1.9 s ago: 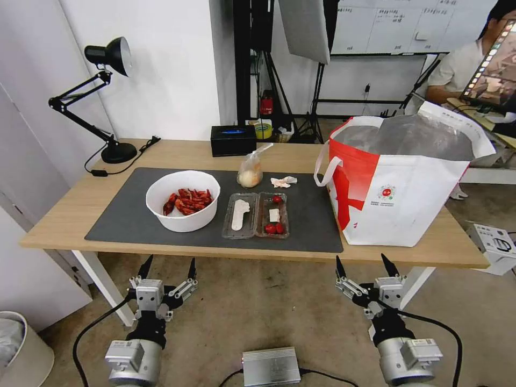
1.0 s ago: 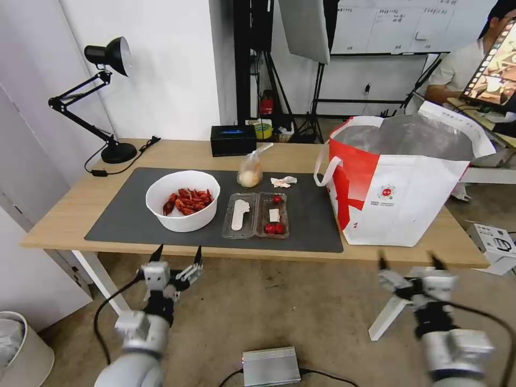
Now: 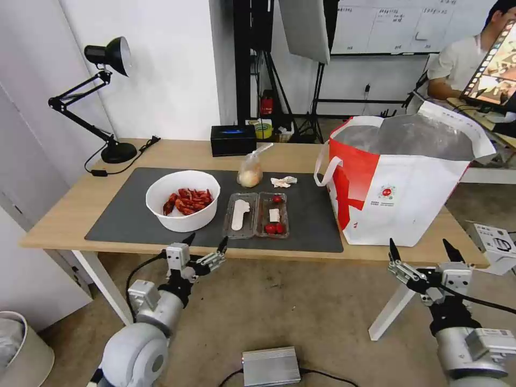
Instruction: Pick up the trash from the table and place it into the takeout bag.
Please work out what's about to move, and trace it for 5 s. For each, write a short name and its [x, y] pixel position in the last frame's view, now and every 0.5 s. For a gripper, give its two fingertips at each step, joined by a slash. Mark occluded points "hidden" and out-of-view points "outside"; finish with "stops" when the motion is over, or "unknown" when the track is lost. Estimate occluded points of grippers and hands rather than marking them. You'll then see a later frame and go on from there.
clear plastic clamshell box: [256, 215] [256, 215] [256, 215] [256, 215] [256, 215] [255, 215] [253, 214] [251, 213] [248, 212] stops
robot's left gripper: [194, 235]/[227, 238] [228, 240]/[255, 230] [247, 244]/[269, 222] [247, 243]/[266, 218] [249, 240]/[266, 215] [252, 241]/[271, 217] [245, 237]/[265, 214] [240, 234]/[261, 213] [242, 236]/[262, 214] [236, 234]/[256, 212] [236, 231]/[255, 208]
robot's right gripper: [445, 243]/[392, 242] [447, 246]/[394, 246] [448, 249]/[394, 249] [449, 251]/[396, 251] [452, 253]/[399, 252] [452, 255]/[399, 253] [451, 256]/[400, 254] [451, 258]/[400, 255] stops

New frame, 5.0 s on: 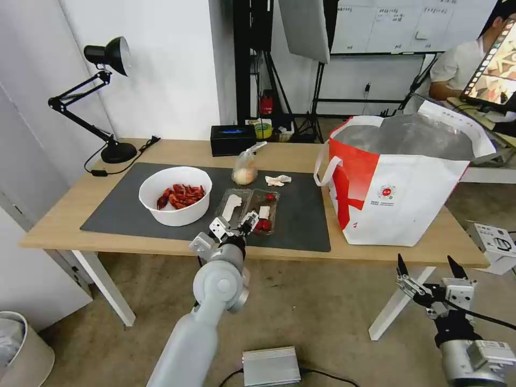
clear plastic clamshell box: [245, 211] [244, 211] [245, 206] [253, 206] [256, 208] stops
robot's left gripper: [236, 231]/[255, 208] [234, 231]/[253, 208] [231, 222]/[252, 202] [230, 218]/[254, 201] [232, 213]/[259, 202] [229, 204]/[256, 202] [238, 201]/[248, 203] [252, 206]/[252, 206] [252, 208]/[252, 208] stops
robot's right gripper: [449, 260]/[400, 257] [449, 260]/[399, 257] [448, 262]/[400, 259] [448, 264]/[401, 261] [447, 264]/[400, 260] [428, 252]/[386, 247] [395, 240]/[365, 231] [371, 223]/[348, 211] [344, 216]/[325, 200] [311, 213]/[294, 196] [296, 211]/[282, 192]

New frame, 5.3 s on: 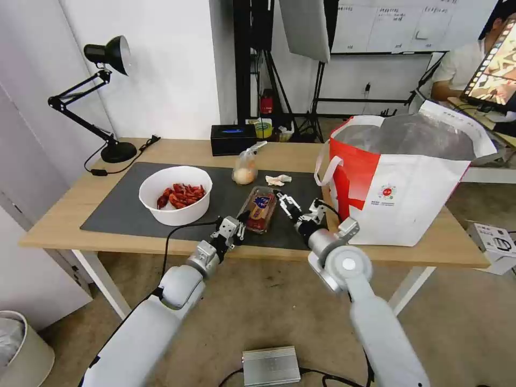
clear plastic clamshell box: [258, 210] [258, 210] [258, 210] [258, 210] [258, 210] [258, 209] [263, 206] [272, 203] [301, 198] [331, 172] [360, 145]
robot's left gripper: [249, 211]/[249, 211] [248, 211]/[249, 212] [250, 212]/[250, 212] [250, 212]/[250, 212] [250, 212]/[250, 212] [240, 206]/[249, 211] [210, 206]/[237, 216] [198, 210]/[230, 220] [203, 215]/[236, 225] [203, 223]/[235, 233] [198, 229]/[230, 237]
robot's right gripper: [286, 212]/[273, 192] [276, 216]/[264, 195] [273, 215]/[263, 198] [270, 211]/[267, 206] [270, 209]/[270, 209] [269, 210]/[269, 210] [272, 208]/[272, 207] [284, 201]/[283, 201] [313, 198]/[313, 198] [353, 175]/[353, 175] [377, 148]/[377, 148]

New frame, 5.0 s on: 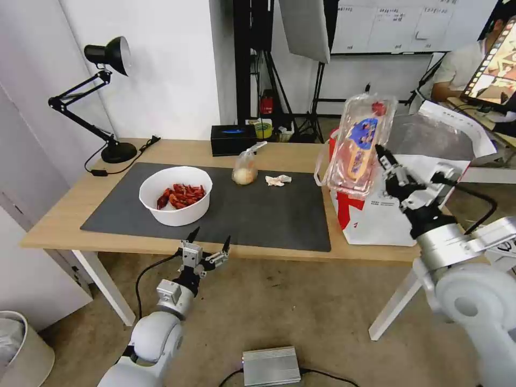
clear plastic clamshell box: [360, 145] [430, 83] [486, 71] [485, 91] [455, 99] [436, 101] hidden hidden hidden hidden hidden
robot's left gripper: [198, 229]/[230, 237] [192, 227]/[225, 236] [182, 224]/[215, 233] [166, 226]/[201, 233] [155, 232]/[191, 239] [157, 231]/[193, 238] [160, 234]/[195, 241] [157, 234]/[193, 241] [159, 234]/[195, 240] [160, 232]/[196, 237] [162, 231]/[198, 237]
robot's right gripper: [377, 148]/[377, 148] [445, 89]/[445, 89] outside outside [466, 107]/[466, 106] [447, 111]/[447, 110] [434, 125]/[434, 124] [435, 133]/[436, 121] [440, 114]/[442, 85] [413, 153]/[387, 143] [413, 194]/[375, 191]

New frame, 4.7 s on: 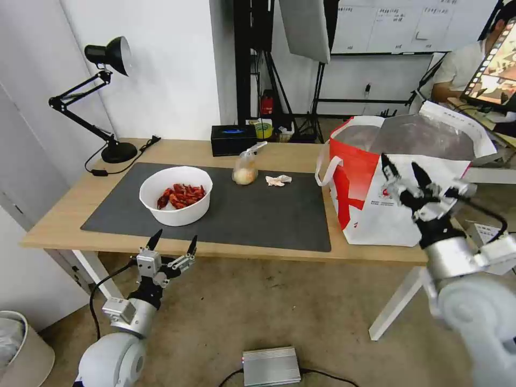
robot's left gripper: [161, 231]/[197, 237] [164, 231]/[200, 237] [161, 233]/[197, 237] [157, 234]/[193, 237] [155, 237]/[191, 240] [154, 239]/[190, 242] [153, 241]/[189, 244] [150, 241]/[186, 242] [150, 241]/[186, 241] [150, 245]/[186, 244] [155, 245]/[190, 245]
robot's right gripper: [412, 170]/[381, 164] [410, 210]/[369, 207] [378, 242]/[340, 240] [357, 249]/[320, 248] [355, 248]/[319, 247] [344, 237]/[308, 238] [319, 207]/[288, 210] [300, 180]/[272, 182] [296, 163]/[269, 164] [287, 168]/[261, 168] [291, 173]/[265, 173]

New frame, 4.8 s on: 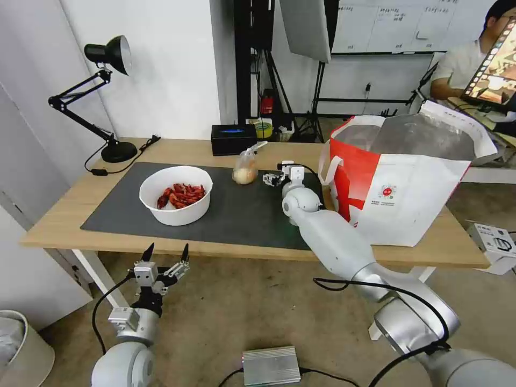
crumpled white tissue: [278, 181] [277, 180] [277, 180] [277, 178] [276, 174] [300, 161] [323, 148] [415, 96] [442, 94] hidden hidden
robot's right gripper: [292, 173]/[267, 172] [288, 176]/[263, 176] [281, 176]/[269, 176] [276, 176]/[276, 176] [272, 171]/[272, 171] [277, 170]/[277, 170] [321, 142]/[321, 142] [430, 80]/[429, 80] [437, 85]/[437, 85] [424, 123]/[424, 123] [433, 130]/[418, 126]

